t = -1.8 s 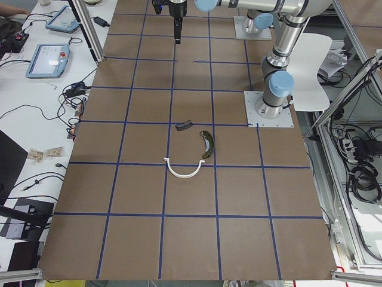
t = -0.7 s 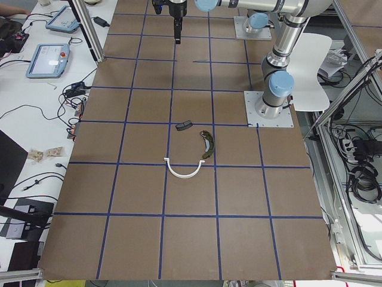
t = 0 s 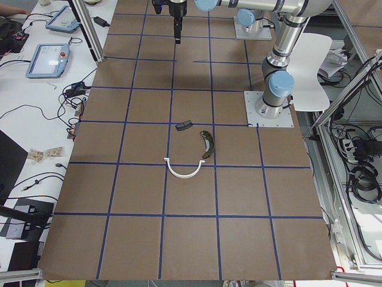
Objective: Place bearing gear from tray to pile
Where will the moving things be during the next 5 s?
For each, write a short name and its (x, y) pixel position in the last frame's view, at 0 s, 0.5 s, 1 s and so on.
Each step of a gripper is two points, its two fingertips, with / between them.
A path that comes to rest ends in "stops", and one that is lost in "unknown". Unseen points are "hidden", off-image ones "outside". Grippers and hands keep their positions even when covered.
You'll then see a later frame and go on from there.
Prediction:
robot's right gripper: outside outside outside outside outside outside outside outside outside (178, 32)/(178, 30) (178, 55)/(178, 53)

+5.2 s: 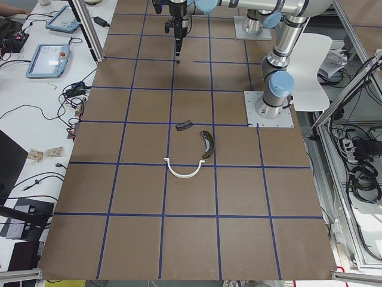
small black bearing gear: (178, 62) (178, 62) (178, 62) (178, 62) (178, 62) (178, 62) (175, 65) (172, 70) (169, 80) (172, 108) (174, 135)
robot's left gripper: (178, 44)/(180, 32) (178, 44)/(178, 32) (173, 43)/(173, 33) (177, 53)/(177, 44) (179, 62)/(179, 53) (179, 65)/(180, 57) (178, 65)/(179, 61) (174, 66)/(175, 64) (169, 81)/(169, 78) (170, 115)/(171, 112) (176, 137)/(177, 133)
robot's right gripper: (178, 56)/(178, 52) (177, 24)/(176, 16) outside outside outside outside outside outside outside outside outside

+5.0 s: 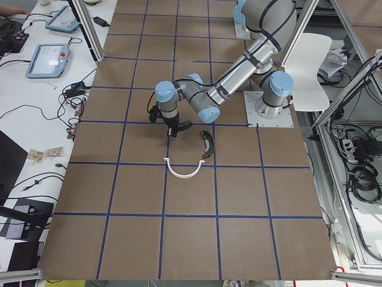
small black bearing gear: hidden hidden (178, 28) hidden hidden hidden (175, 65) (175, 65) (175, 65) (175, 68) (172, 96)
robot's left gripper: (176, 137)/(177, 133) (175, 138)/(178, 128) (163, 118)/(168, 104) (159, 99)/(164, 86) (161, 86)/(164, 74) (168, 67)/(169, 56) (174, 63)/(176, 53) (175, 68)/(178, 58) (176, 67)/(177, 63) (175, 67)/(175, 65) (167, 82)/(167, 80)
robot's right gripper: outside outside (179, 30)/(180, 28) (178, 59)/(179, 57) (171, 41)/(175, 34) (177, 4)/outside outside stops

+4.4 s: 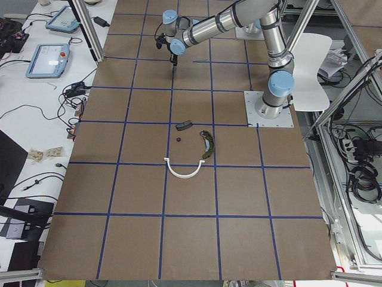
small black bearing gear: (175, 64) (173, 91) (171, 119) (170, 140) (175, 142) stops
robot's left gripper: (175, 66)/(176, 64) (168, 78)/(169, 76) (166, 117)/(166, 115) (174, 143)/(175, 141) (176, 147)/(177, 143) (174, 142)/(177, 131) (164, 104)/(168, 90) (169, 58)/(172, 46) (183, 43)/(185, 31) stops

